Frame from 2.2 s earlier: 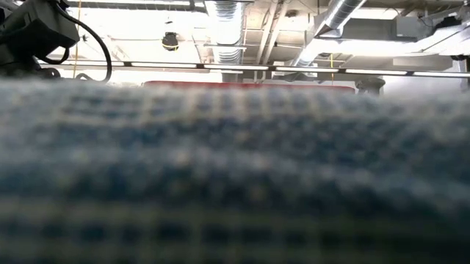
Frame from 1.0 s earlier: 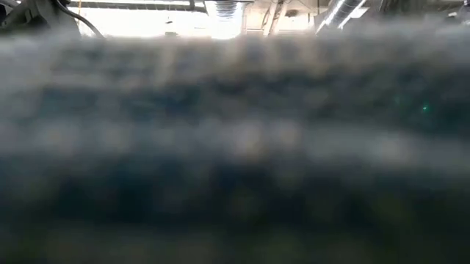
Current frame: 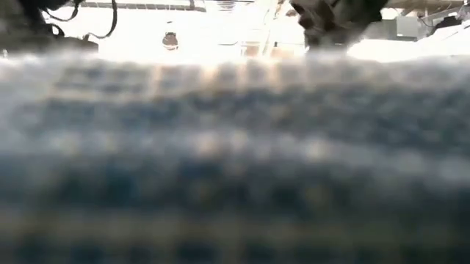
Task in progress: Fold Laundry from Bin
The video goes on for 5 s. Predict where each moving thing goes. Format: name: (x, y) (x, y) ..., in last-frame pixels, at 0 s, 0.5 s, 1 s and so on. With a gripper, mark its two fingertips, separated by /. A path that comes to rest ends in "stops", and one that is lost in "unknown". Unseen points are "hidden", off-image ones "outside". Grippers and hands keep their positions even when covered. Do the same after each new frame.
robot's left gripper: (65, 125)/(61, 119) (4, 38)/outside outside outside (5, 55)/outside (22, 58)/outside (50, 43)/(33, 23) (7, 21)/outside outside outside (24, 139)/(14, 133)
robot's right gripper: (290, 89)/(294, 93) (164, 65)/(169, 73) (47, 90)/(67, 104) (23, 130)/(48, 138) (25, 156)/(48, 160) (46, 141)/(47, 141) (62, 133)/(63, 133) (101, 113)/(101, 114) (131, 129)/(131, 129) (145, 121)/(168, 131) (197, 26)/(212, 47)

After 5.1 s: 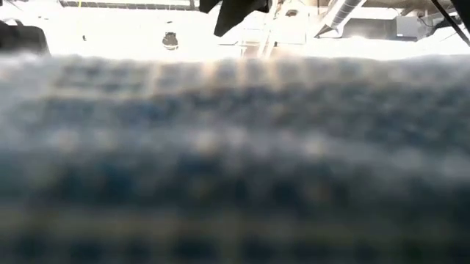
robot's left gripper: (25, 143)/(18, 138) (21, 126)/(10, 124) (41, 141)/(17, 141) (32, 158)/(4, 156) (23, 156)/(21, 156) (43, 128)/(43, 128) (42, 133)/(42, 133) (38, 134)/(37, 134) (26, 129)/(25, 129) (16, 114)/(9, 112) (76, 99)/(65, 89)
robot's right gripper: (201, 21)/(216, 43) (228, 12)/(240, 36) outside/(249, 27) outside/(251, 24) outside/(251, 25) outside/(251, 25) (209, 20)/(225, 39) (98, 110)/(123, 123) (107, 160)/(120, 163) (107, 178)/(120, 180) (111, 164)/(123, 167)

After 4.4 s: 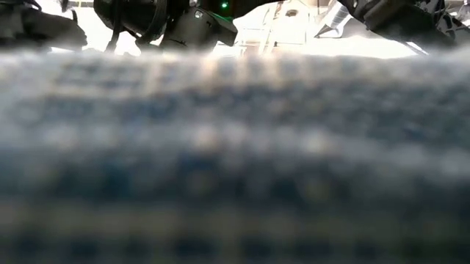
blue plaid shirt: (235, 158) (235, 158) (235, 158) (235, 163) (235, 163) (234, 179) (232, 199) (231, 208) stops
robot's left gripper: (27, 115)/(23, 114) (72, 104)/(62, 96) (52, 143)/(44, 138) (31, 172)/(23, 169) (28, 174)/(20, 172) (31, 177)/(24, 177) (53, 168)/(47, 170) (72, 115)/(64, 114) outside outside outside
robot's right gripper: (107, 178)/(120, 180) (109, 172)/(122, 175) (118, 137)/(128, 142) (138, 162)/(147, 164) (226, 130)/(229, 131) (306, 197)/(304, 192) (271, 157)/(273, 155) (347, 49)/(342, 58) outside outside outside

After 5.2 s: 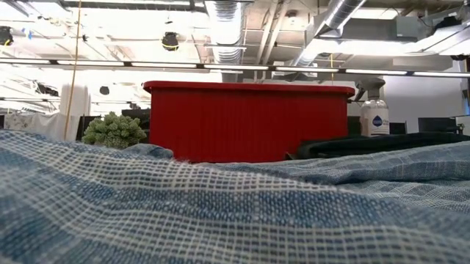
blue plaid shirt: (231, 208) (231, 208) (231, 208) (231, 207) (232, 206) (234, 206) (237, 200) (241, 190) (246, 180) (246, 180) (244, 192)

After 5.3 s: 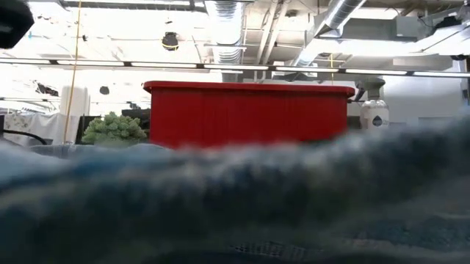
blue plaid shirt: (242, 200) (239, 179) (245, 134) (234, 146) (227, 150) (229, 156) (232, 162) (228, 164) (224, 167) (221, 166) (217, 165)
robot's left gripper: outside outside (24, 60)/(24, 60) (41, 64)/(41, 64) (50, 79)/(50, 79) (65, 73)/(65, 73) (49, 109)/(49, 109) (19, 116)/(11, 115) (26, 81)/(19, 69) outside outside
robot's right gripper: outside outside (425, 63)/(425, 63) (409, 97)/(409, 97) outside (460, 104)/(460, 104) (460, 116)/(462, 115) (465, 127)/(469, 124) (459, 132)/outside (456, 132)/(468, 119) (449, 132)/(459, 119)

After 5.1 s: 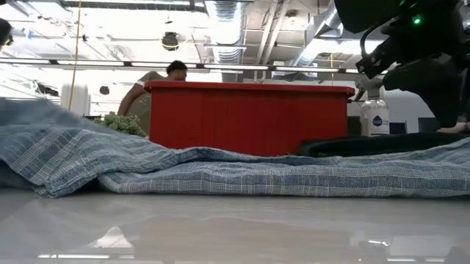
blue plaid shirt: (217, 165) (224, 172) (226, 174) (222, 177) stops
robot's left gripper: outside outside outside outside outside (38, 73)/(38, 64) (21, 70)/(18, 60) (22, 71)/(20, 61) stops
robot's right gripper: (450, 132)/(460, 119) outside outside outside outside (376, 75)/(375, 78) (230, 65)/(231, 79) (198, 119)/(190, 113) (192, 157)/(186, 143) (193, 163)/(187, 150) (196, 159)/(195, 158)

